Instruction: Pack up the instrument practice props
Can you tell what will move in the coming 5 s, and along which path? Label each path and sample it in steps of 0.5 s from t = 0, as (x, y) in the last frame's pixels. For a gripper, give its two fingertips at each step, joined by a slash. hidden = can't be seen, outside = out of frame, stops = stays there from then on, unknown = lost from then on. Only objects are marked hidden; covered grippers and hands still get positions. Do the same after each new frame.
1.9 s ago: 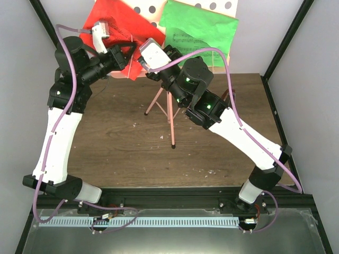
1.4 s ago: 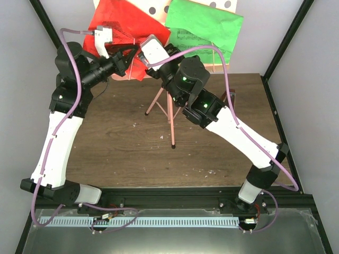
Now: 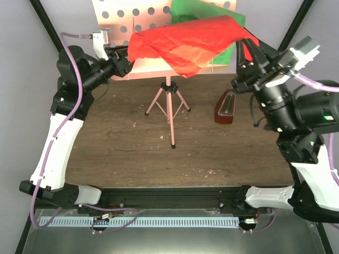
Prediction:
red sheet of music: (191, 43) (178, 118) (166, 147) (170, 144) (183, 149) (194, 151) (204, 145) (212, 140) stops
robot's left gripper: (128, 47)/(137, 48) (115, 87)/(127, 96) (135, 132)/(139, 141) (138, 134)/(140, 145) (136, 134)/(140, 143) (135, 134)/(141, 142) (133, 134)/(140, 141) (129, 134)/(138, 140) (122, 133)/(133, 134) (121, 134)/(132, 136) (127, 134)/(136, 135)
robot's right gripper: (239, 30)/(239, 30) (211, 85)/(211, 85) (183, 132)/(183, 132) (183, 127)/(183, 127) (206, 142)/(206, 142) (219, 144)/(219, 144) (232, 146)/(232, 146) (229, 144)/(240, 152) (234, 103)/(252, 108) (201, 111)/(209, 108) (182, 113)/(190, 109)

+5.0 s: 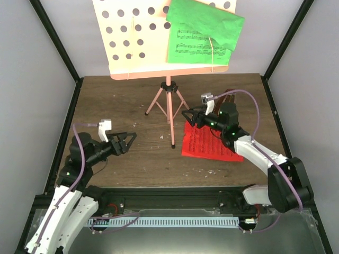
green sheet of music: (203, 32) (203, 32) (199, 35) (189, 40) (180, 46) (177, 55) (174, 64) (171, 67) stops
pink perforated music stand: (166, 48) (166, 48) (163, 48) (157, 51) (151, 53) (151, 59) (148, 66) (146, 68) stops
robot's left gripper: (128, 134)/(136, 134) (162, 118)/(168, 119) (168, 111)/(175, 111) (173, 108)/(175, 108) (160, 121)/(161, 122) (152, 130)/(153, 131) (149, 134)/(151, 136) (140, 131)/(149, 140) (123, 127)/(136, 133) (120, 129)/(132, 133) (129, 134)/(138, 141)
robot's right gripper: (182, 112)/(190, 108) (187, 112)/(196, 107) (198, 130)/(209, 125) (199, 133)/(210, 128) (200, 135)/(211, 131) (202, 138)/(213, 133) (202, 140)/(213, 136) (202, 140)/(214, 135) (217, 115)/(236, 97) (210, 90)/(235, 64) (208, 74)/(234, 46)

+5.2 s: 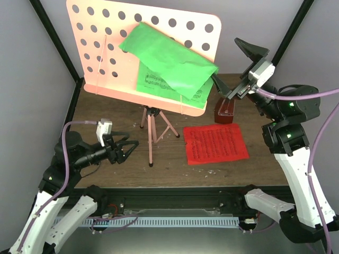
green sheet of music: (171, 66) (174, 66) (175, 66) (177, 62) (179, 58) (177, 65) (179, 66) (201, 60) (238, 57) (242, 79) (225, 112)
robot's left gripper: (130, 135)/(139, 143) (130, 133)/(138, 142) (134, 119)/(139, 126) (154, 93)/(157, 99) (171, 75)/(176, 79) (179, 72)/(182, 74) (180, 72)/(180, 72) (179, 74)/(179, 74) (178, 72)/(179, 73) (171, 77)/(176, 81) (157, 101)/(163, 108)
robot's right gripper: (208, 69)/(235, 40) (210, 66)/(230, 41) (212, 60)/(222, 46) (213, 57)/(217, 51) (216, 54)/(216, 54) (216, 55)/(216, 55) (218, 56)/(218, 56) (236, 41)/(236, 41) (291, 42)/(291, 42) (279, 70)/(279, 70) (246, 108)/(246, 108)

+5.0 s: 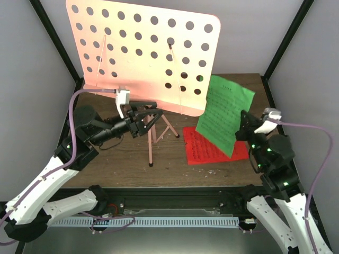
green sheet of music: (224, 114) (206, 152) (210, 156) stops
robot's left gripper: (157, 104)/(162, 111) (152, 138)/(157, 144) (145, 142)/(153, 146) (146, 133)/(154, 133) (149, 128)/(155, 129) (151, 126)/(154, 127) (152, 126)/(153, 127) stops
robot's right gripper: (243, 111)/(243, 111) (226, 145)/(226, 145) (227, 145)/(236, 153) (218, 126)/(232, 133) (191, 133)/(199, 134) (181, 124)/(188, 124) (158, 118)/(163, 117) (157, 112)/(161, 112) (156, 111)/(157, 111) stops

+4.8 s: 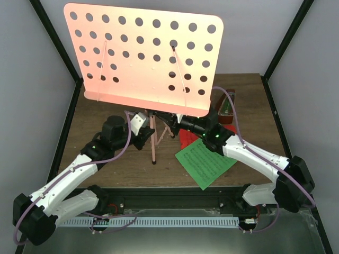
robot's right gripper: (158, 113)/(159, 111) (157, 113)/(157, 111) (166, 124)/(174, 109) (170, 120)/(180, 113) (161, 108)/(165, 116) (155, 110)/(156, 115) (155, 111)/(157, 115) (157, 112)/(157, 113) (159, 112)/(160, 112) (157, 113)/(158, 112) (154, 113)/(154, 112)

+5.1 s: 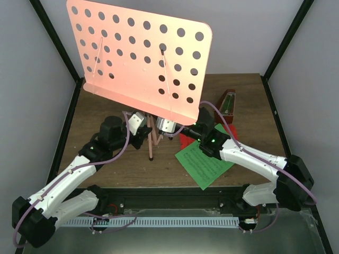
pink perforated music stand: (141, 72) (146, 74) (148, 74) (149, 75) (151, 75) (152, 76) (153, 77) (154, 78) (153, 77) (151, 76) (149, 78)
robot's right gripper: (154, 113)/(154, 112) (161, 125)/(166, 113) (165, 119)/(174, 115) (158, 113)/(164, 121) (158, 112)/(160, 115) (159, 111)/(164, 118) (162, 130)/(174, 119) (150, 126)/(163, 110) (145, 120)/(156, 106) (146, 119)/(151, 111) (145, 123)/(151, 114)

